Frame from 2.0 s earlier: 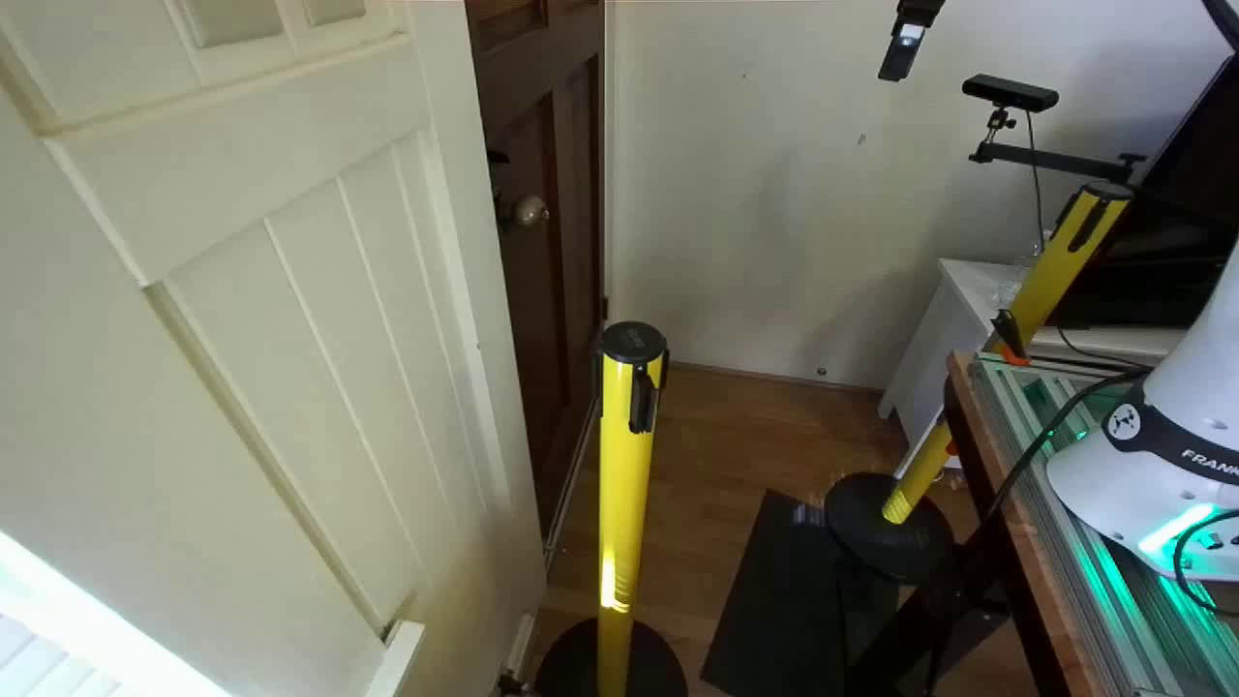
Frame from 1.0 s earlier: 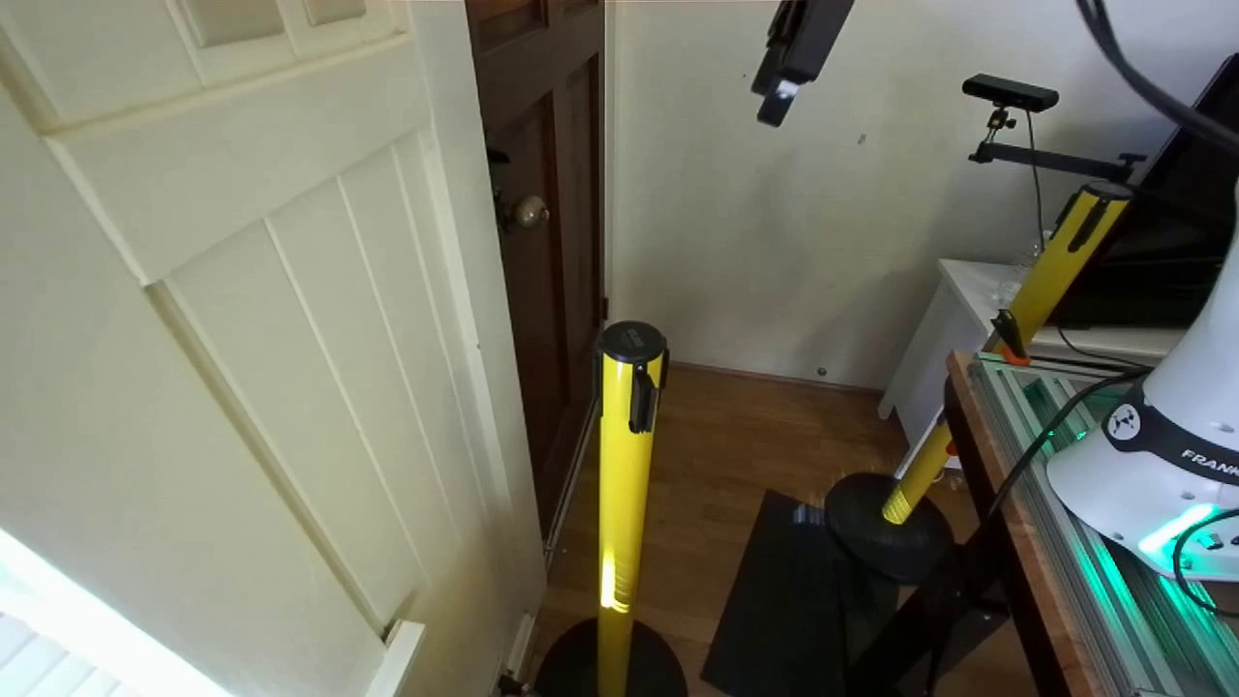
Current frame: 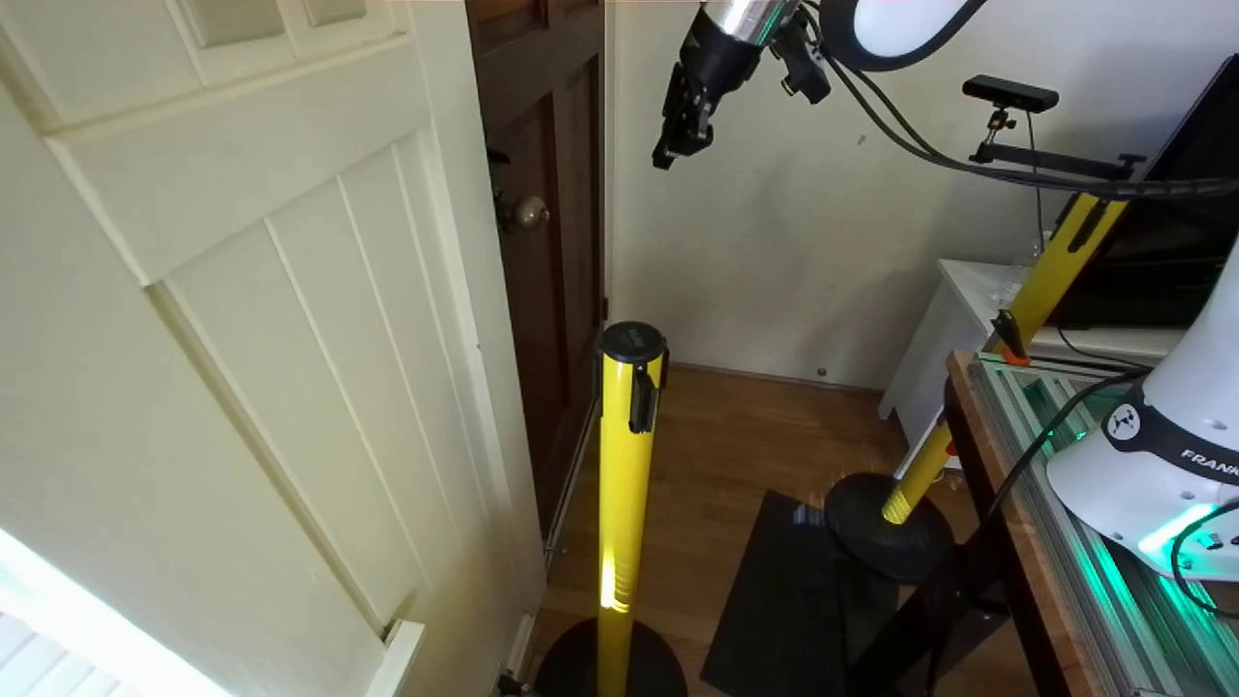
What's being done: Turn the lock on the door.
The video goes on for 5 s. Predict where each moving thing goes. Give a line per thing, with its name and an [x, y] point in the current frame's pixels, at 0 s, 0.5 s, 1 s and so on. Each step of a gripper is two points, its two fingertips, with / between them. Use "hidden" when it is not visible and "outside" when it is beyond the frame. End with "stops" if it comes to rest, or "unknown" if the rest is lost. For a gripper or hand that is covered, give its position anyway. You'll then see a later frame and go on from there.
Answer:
gripper: [657, 157]/[658, 165] [624, 156]/[624, 156] [583, 92]/[583, 93] [561, 158]/[562, 159] [552, 169]/[552, 170] [521, 178]/[521, 178] [488, 168]/[488, 168] [487, 167]/[487, 168] [491, 158]/[491, 158] [497, 154]/[497, 154] [519, 135]/[519, 135]

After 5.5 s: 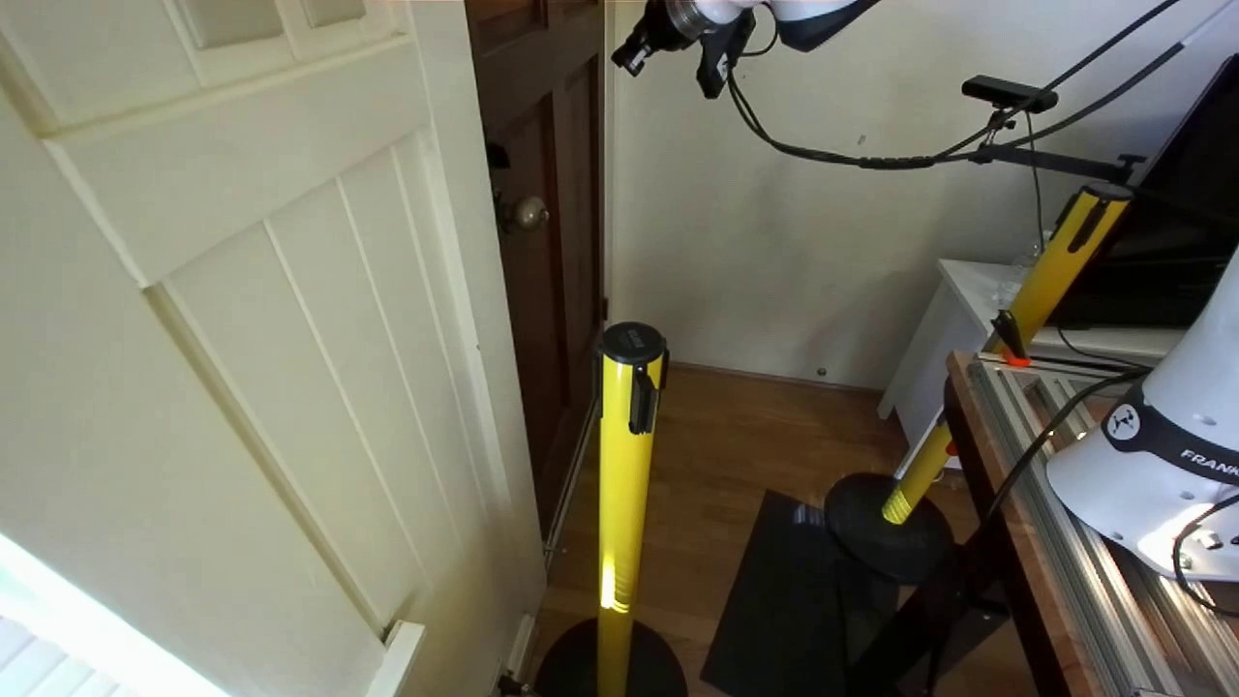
gripper: [614, 59]/[614, 59] [616, 157]/[616, 157] [600, 178]/[600, 178] [563, 144]/[563, 144] [540, 142]/[540, 143] [525, 156]/[525, 157] [512, 158]/[512, 158] [508, 157]/[508, 157] [505, 154]/[505, 155] [507, 133]/[507, 134] [536, 117]/[535, 118]

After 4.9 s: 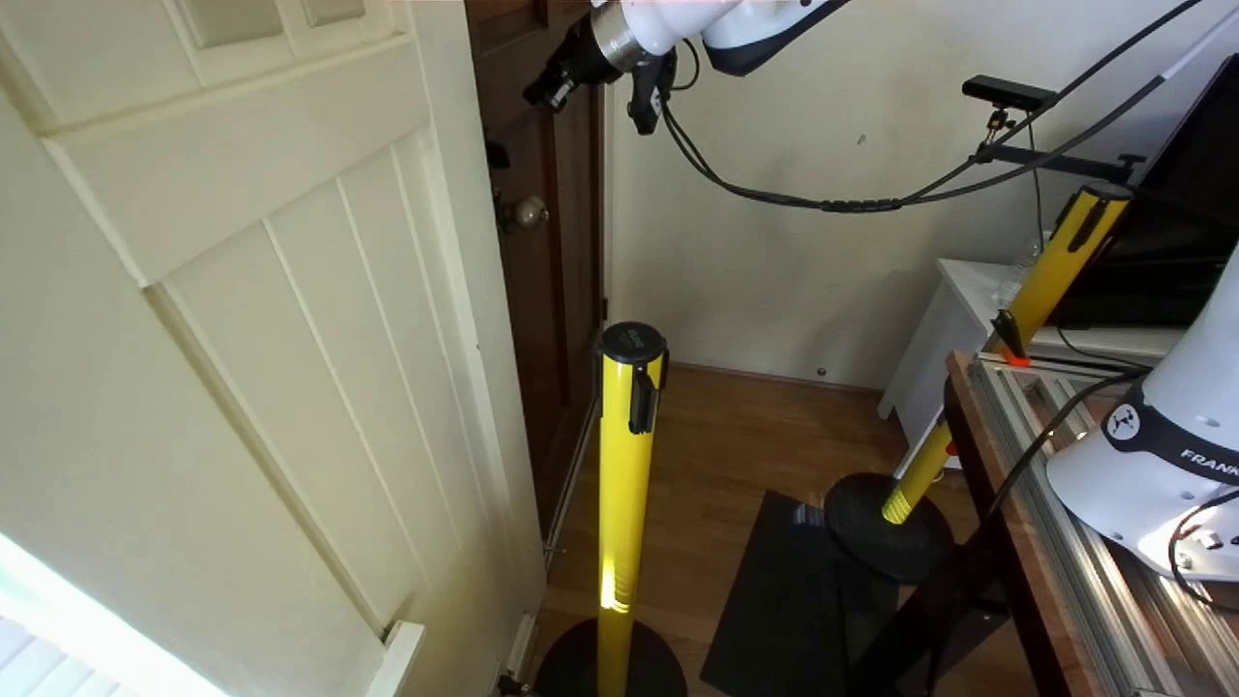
gripper: [526, 98]/[526, 99] [552, 181]/[552, 182] [514, 177]/[514, 178] [510, 164]/[510, 164] [493, 144]/[493, 145] [494, 156]/[494, 156] [490, 148]/[489, 149] [490, 146]/[490, 146] [524, 128]/[523, 128] [563, 172]/[563, 172] [694, 215]/[694, 228]

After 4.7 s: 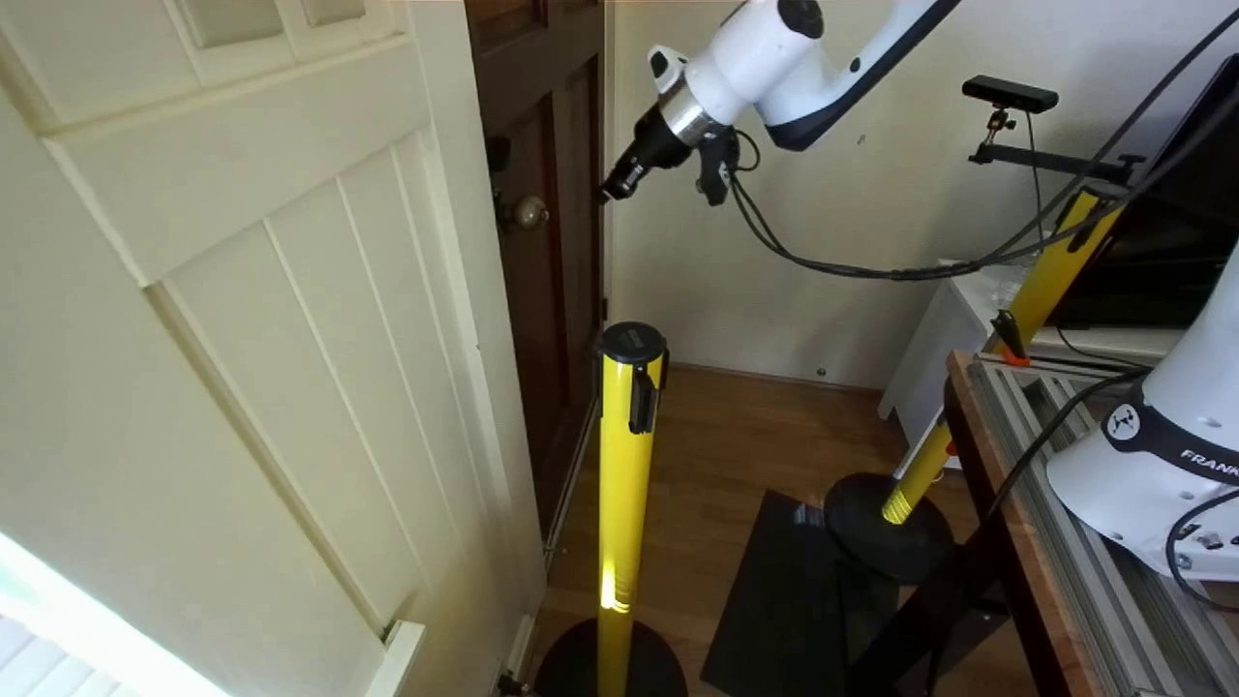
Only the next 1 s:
gripper: [597, 197]/[596, 199] [732, 204]/[736, 220] [761, 126]/[771, 149]

